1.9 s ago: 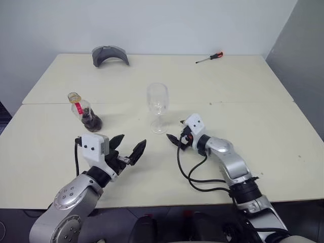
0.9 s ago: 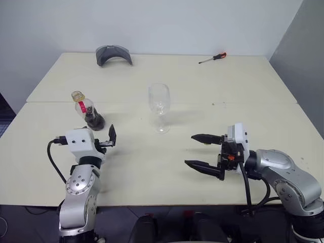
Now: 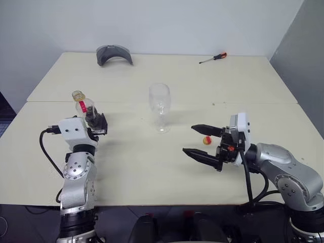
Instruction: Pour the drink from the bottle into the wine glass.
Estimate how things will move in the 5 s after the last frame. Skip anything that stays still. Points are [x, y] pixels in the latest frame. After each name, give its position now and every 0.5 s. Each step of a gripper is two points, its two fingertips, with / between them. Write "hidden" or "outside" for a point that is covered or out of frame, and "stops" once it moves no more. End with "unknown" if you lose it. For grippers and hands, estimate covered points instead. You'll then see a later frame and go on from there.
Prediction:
plastic bottle with dark drink: [89, 112] [89, 112] [89, 111] [89, 111] [90, 110] [117, 92] [134, 75] [132, 78] [130, 75] [130, 72] [130, 71]
left gripper: [75, 115]/[103, 113] [74, 110]/[101, 107] [76, 107]/[99, 104] [79, 105]/[96, 103] [81, 104]/[96, 102] [109, 87]/[124, 89] [132, 70]/[144, 77] [133, 70]/[142, 83] [134, 66]/[139, 80] [135, 63]/[137, 77] [136, 62]/[136, 76]
right gripper: [182, 149]/[191, 127] [182, 147]/[191, 126] [181, 146]/[191, 124] [180, 145]/[190, 124] [180, 144]/[190, 124] [181, 128]/[193, 108] [181, 104]/[196, 88] [180, 96]/[196, 81] [179, 96]/[196, 81] [179, 95]/[195, 80] [171, 100]/[186, 82]

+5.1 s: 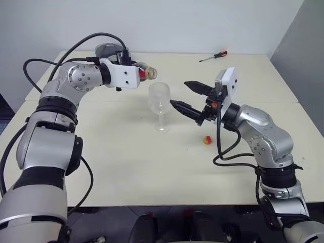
plastic bottle with dark drink: [130, 71] [129, 70] [129, 67] [130, 63] [130, 59] stops
left gripper: [136, 62]/[136, 76] [137, 62]/[135, 76] [138, 60]/[135, 73] [139, 55]/[134, 68] stops

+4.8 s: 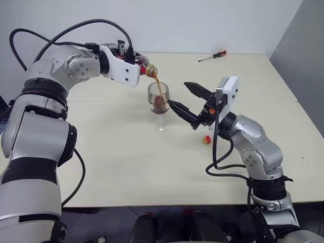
plastic bottle with dark drink: [130, 60] [129, 59] [129, 58] [129, 57] [129, 56] [129, 62] [131, 60] [121, 61] [99, 87] [90, 102] [100, 107]
left gripper: [140, 54]/[133, 67] [140, 53]/[132, 66] [140, 52]/[133, 65] [140, 52]/[133, 64] [140, 50]/[133, 63] [138, 54]/[135, 68] [132, 52]/[138, 65] [117, 57]/[131, 63] [93, 82]/[108, 84] [82, 98]/[97, 97] [91, 101]/[108, 102]
right gripper: [167, 100]/[184, 83] [168, 98]/[184, 81] [168, 97]/[185, 81] [169, 97]/[185, 80] [169, 96]/[186, 80] [170, 97]/[187, 80] [171, 99]/[187, 81] [173, 111]/[187, 91] [176, 132]/[187, 110] [176, 142]/[187, 118] [175, 140]/[185, 116]

